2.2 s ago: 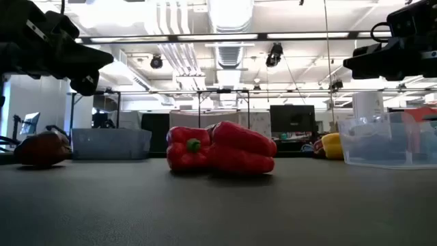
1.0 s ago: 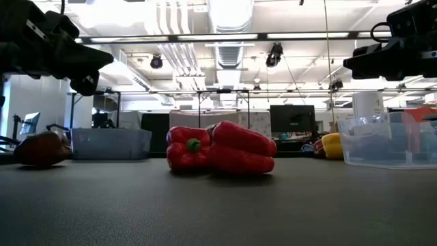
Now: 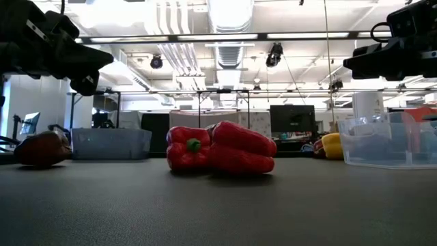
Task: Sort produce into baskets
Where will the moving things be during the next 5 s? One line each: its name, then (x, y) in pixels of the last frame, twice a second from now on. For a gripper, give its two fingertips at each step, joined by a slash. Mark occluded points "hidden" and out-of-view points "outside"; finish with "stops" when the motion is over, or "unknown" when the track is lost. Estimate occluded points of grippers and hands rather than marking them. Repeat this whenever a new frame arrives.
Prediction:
dark red-brown mango: (42, 148) (42, 148) (42, 148) (42, 148) (42, 148) (42, 148) (42, 148) (52, 136) (70, 131) (90, 137) (110, 142)
left gripper: (113, 59)/(113, 57) (117, 27)/(117, 24) (125, 16)/(125, 14) (119, 65)/(125, 59) (86, 98)/(86, 96) (55, 127)/(48, 129) (46, 150)/(40, 155) (55, 144)/(49, 149) (68, 137)/(69, 141) (81, 139)/(92, 143) (94, 141)/(116, 144)

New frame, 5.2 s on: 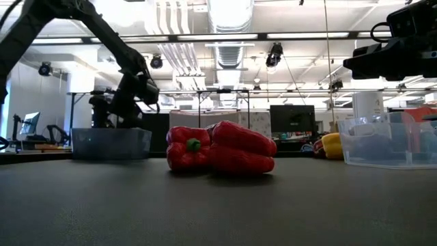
dark red round fruit: (215, 145) (215, 145) (215, 145) (215, 145) (215, 145) (215, 145) (212, 145) (192, 100) (147, 99) (121, 122) (117, 143)
red bell pepper with green stem: (189, 148) (189, 148) (189, 148) (189, 148) (189, 148) (167, 148) stops
left gripper: (100, 142)/(126, 145) (109, 103)/(126, 111) (183, 93)/(195, 88) (217, 105)/(209, 110) (230, 130)/(214, 137) (225, 150)/(210, 157) (223, 157)/(209, 163) (198, 106)/(187, 111) (138, 103)/(155, 105) (106, 126)/(133, 125) (98, 135)/(132, 134)

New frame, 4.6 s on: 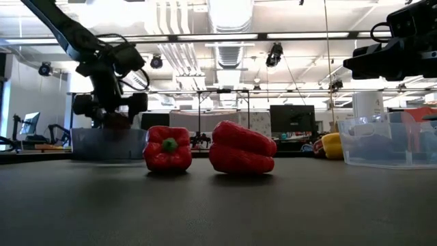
dark red round fruit: (117, 127) (117, 144) stops
left gripper: (101, 131)/(130, 130) (103, 131)/(135, 130) (128, 112)/(153, 109) (172, 95)/(190, 86) (204, 64)/(211, 46) (204, 49)/(212, 32) (204, 33)/(212, 17) (206, 39)/(214, 27) (205, 41)/(213, 29) (204, 39)/(211, 27) (201, 36)/(209, 23)
right gripper: (343, 62)/(343, 65) (343, 62)/(343, 65) (343, 62)/(343, 65) (343, 62)/(343, 65) (343, 62)/(343, 65) (326, 45)/(327, 48) (309, 28)/(310, 31) (328, 65)/(331, 65) (349, 107)/(358, 104) (357, 134)/(372, 131) (356, 150)/(378, 149)

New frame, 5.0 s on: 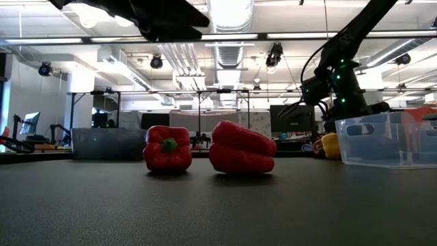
dark purple fruit: (367, 143) (349, 126) (242, 118) (196, 134) (184, 142) (184, 144) (184, 144) (184, 144) (185, 144) (165, 125) (128, 118)
left gripper: (201, 36)/(209, 23) (168, 24)/(163, 3) (154, 43)/(150, 30) (139, 69)/(140, 64) (144, 72)/(148, 67) (155, 66)/(160, 58) (163, 101)/(175, 100) (176, 134)/(191, 133) (181, 149)/(196, 151) (160, 131)/(173, 135) (117, 121)/(137, 125)
right gripper: (356, 150)/(378, 149) (343, 133)/(357, 130) (232, 122)/(246, 123) (188, 138)/(200, 138) (180, 150)/(191, 147) (211, 130)/(221, 131) (235, 90)/(245, 96) (243, 83)/(254, 92) (245, 84)/(256, 93) (248, 89)/(258, 96) (249, 91)/(259, 97)

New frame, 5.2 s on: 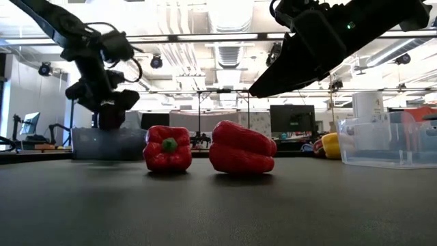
dark purple fruit: (111, 118) (104, 138) stops
red apple: (324, 148) (324, 148) (324, 148) (324, 148) (324, 147) (314, 145) (268, 140) (222, 135) (184, 133) (180, 145) (180, 148)
left gripper: (97, 120)/(122, 123) (106, 112)/(131, 110) (130, 85)/(146, 67) (143, 64)/(142, 27) (147, 61)/(149, 28) (149, 58)/(151, 28) (149, 52)/(149, 24) (148, 45)/(147, 21) (148, 39)/(146, 17) (149, 43)/(149, 22) (156, 78)/(170, 61)
right gripper: (249, 92)/(259, 97) (254, 91)/(266, 93) (268, 89)/(283, 83) (298, 121)/(317, 115) (312, 144)/(332, 142) (304, 152)/(323, 150) (259, 146)/(277, 145) (214, 140)/(231, 139) (177, 137)/(194, 136) (180, 126)/(198, 125) (215, 63)/(229, 66)

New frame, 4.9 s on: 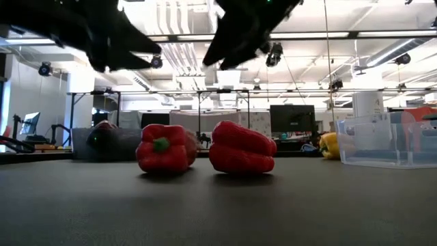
dark purple fruit: (104, 137) (104, 137) (104, 137) (104, 137) (104, 137) (104, 137) (103, 138) (98, 141) (91, 148) stops
red apple: (180, 148) (180, 148) (181, 148) (175, 150) (172, 135) (144, 112) (124, 119) (120, 125) (112, 131) (115, 137) (116, 139)
red bell pepper with green stem: (163, 148) (163, 148) (161, 148) (143, 148) (134, 148) stops
left gripper: (152, 66)/(161, 50) (169, 111)/(193, 93) (157, 132)/(192, 127) (154, 159)/(188, 164) (154, 140)/(186, 147) (131, 115)/(157, 120) (111, 120)/(138, 123) (109, 124)/(135, 128) (102, 123)/(126, 129) (117, 117)/(140, 122) (129, 119)/(149, 121)
right gripper: (204, 65)/(221, 69) (245, 57)/(249, 58) (259, 79)/(263, 82) (257, 83)/(261, 85) (257, 92)/(261, 94) (260, 98)/(264, 100) (260, 101)/(264, 103) (261, 102)/(265, 104) (262, 104)/(266, 106) stops

